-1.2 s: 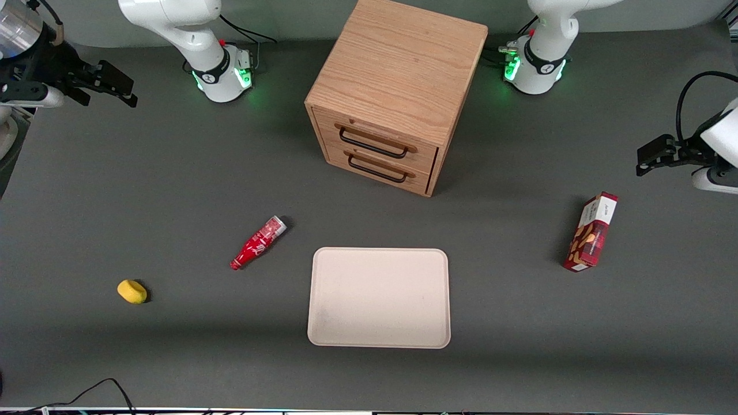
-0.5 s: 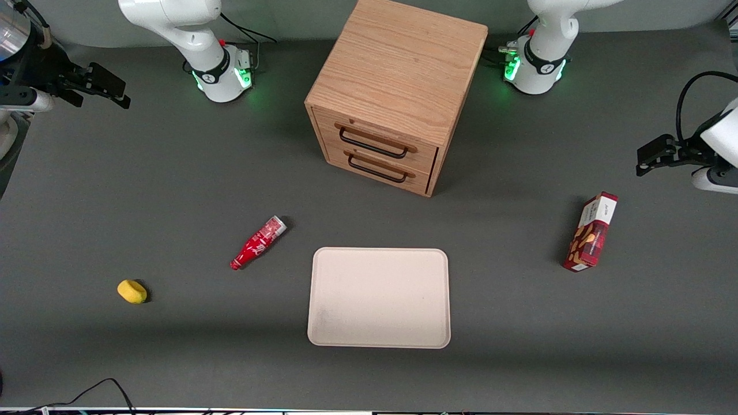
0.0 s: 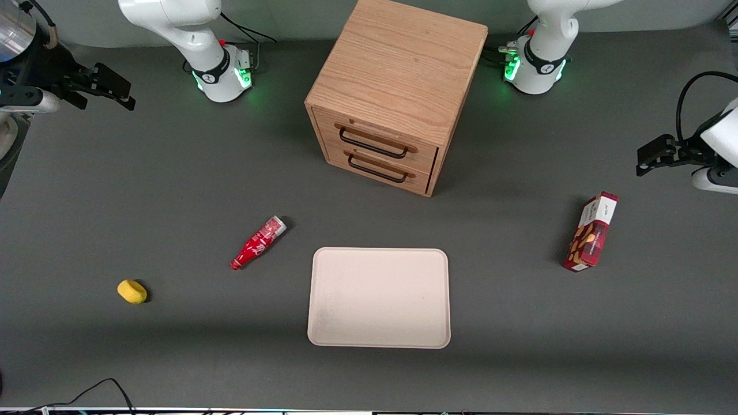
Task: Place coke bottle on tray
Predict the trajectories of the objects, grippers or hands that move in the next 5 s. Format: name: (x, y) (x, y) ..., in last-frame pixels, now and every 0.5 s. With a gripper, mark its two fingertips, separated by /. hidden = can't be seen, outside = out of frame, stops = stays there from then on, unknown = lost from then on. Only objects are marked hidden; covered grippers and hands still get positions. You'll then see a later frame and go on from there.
red coke bottle: (259, 242) (259, 242) (259, 242) (259, 242) (259, 242) (259, 242) (258, 243) (240, 244) (235, 251) (283, 269) (314, 280)
gripper: (89, 106)/(133, 107) (143, 143)/(182, 153) (212, 193)/(241, 215) (236, 223)/(259, 245) (249, 231)/(269, 252) (254, 232)/(273, 253) (258, 237)/(270, 249) (238, 239)/(253, 249) (205, 241)/(226, 246) (275, 269)/(296, 270) (318, 278)/(336, 278)

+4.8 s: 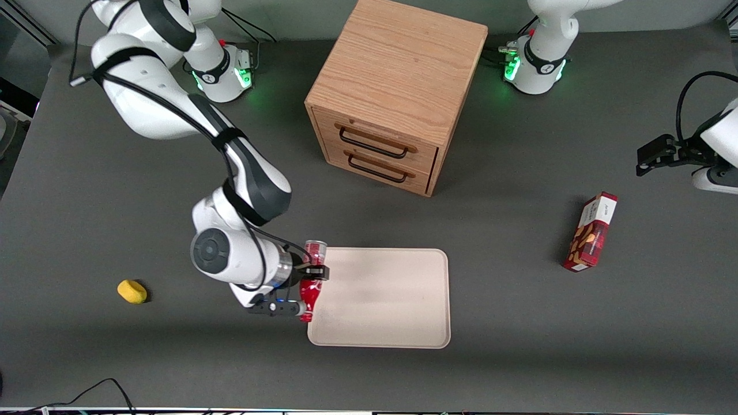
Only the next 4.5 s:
red coke bottle: (311, 279) (318, 282) (325, 285) (329, 286) stops
gripper: (308, 277)/(327, 277) (318, 283)/(335, 282) (322, 284)/(339, 283) (313, 287)/(343, 284) (313, 287)/(342, 284) (313, 287)/(342, 284) (311, 293)/(342, 290) (252, 274)/(291, 273) (126, 175)/(171, 184) (75, 119)/(116, 131)

